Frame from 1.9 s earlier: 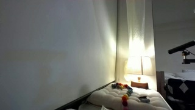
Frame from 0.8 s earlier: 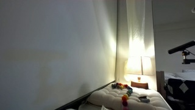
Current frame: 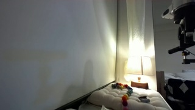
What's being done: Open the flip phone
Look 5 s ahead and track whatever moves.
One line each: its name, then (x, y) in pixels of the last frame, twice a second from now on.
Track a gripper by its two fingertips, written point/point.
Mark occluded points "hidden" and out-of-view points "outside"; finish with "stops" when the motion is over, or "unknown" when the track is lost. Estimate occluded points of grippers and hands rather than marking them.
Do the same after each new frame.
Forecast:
silver flip phone: (144, 99) (144, 99) (144, 99) (144, 99) (144, 99) (144, 99) (144, 99) (144, 99) (143, 99) (142, 98) (141, 96)
gripper: (182, 47)/(188, 43) (170, 62)/(171, 61) (163, 68)/(162, 70) (162, 68)/(161, 71) (159, 80)/(158, 84) (152, 86)/(150, 92) (146, 87)/(149, 93) (145, 88)/(149, 94) (143, 91)/(146, 98) (141, 88)/(143, 94) (142, 88)/(142, 94)

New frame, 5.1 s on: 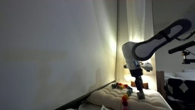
silver flip phone: (141, 95) (140, 94) (140, 93) (142, 93) (143, 90) (144, 84) (149, 81) (155, 85) (160, 88) (161, 90) (159, 90)
gripper: (143, 89)/(143, 95) (142, 90)/(142, 95) (142, 93)/(141, 94) (142, 94)/(142, 94) (144, 89)/(144, 89) (145, 82)/(145, 82) (153, 78)/(153, 78) (166, 75)/(166, 76) (166, 82)/(166, 82) (161, 86)/(161, 86) (159, 87)/(159, 87)

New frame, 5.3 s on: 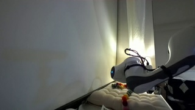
silver flip phone: (158, 90) hidden hidden hidden hidden (133, 85) (134, 89) hidden hidden hidden hidden
gripper: (158, 87)/(158, 87) (160, 84)/(160, 84) (157, 83)/(157, 83) (143, 83)/(143, 83) (132, 80)/(132, 81) (132, 82)/(132, 82) (133, 86)/(133, 86) (137, 81)/(137, 81) (134, 81)/(135, 81) (129, 91)/(129, 91) (128, 90)/(128, 90)

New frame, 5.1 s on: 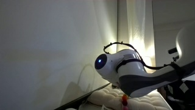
gripper: (128, 88)/(128, 88) (130, 76)/(130, 76) (133, 71)/(133, 71) (121, 77)/(121, 77) (112, 84)/(112, 85) (116, 84)/(116, 84) (123, 80)/(123, 80) (125, 82)/(125, 82) (125, 82)/(125, 82) (124, 82)/(124, 82) (125, 86)/(125, 86)

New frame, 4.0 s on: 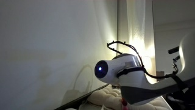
gripper: (125, 82)/(125, 82) (124, 82)/(124, 82) (125, 86)/(125, 86) (125, 86)/(125, 86) (127, 83)/(127, 83) (130, 79)/(130, 79) (133, 77)/(133, 77) (134, 77)/(134, 77) (135, 78)/(135, 78) (135, 78)/(136, 79) (127, 87)/(127, 87)

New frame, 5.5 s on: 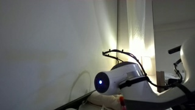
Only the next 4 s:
silver flip phone: hidden hidden hidden (98, 103) (96, 104) (93, 106) (91, 107) stops
gripper: (126, 87)/(126, 87) (116, 90)/(116, 90) (109, 94)/(109, 94) (99, 98)/(99, 99) (92, 97)/(92, 97) (90, 98)/(90, 98) (95, 88)/(97, 95) (100, 89)/(103, 102) (100, 90)/(104, 104)

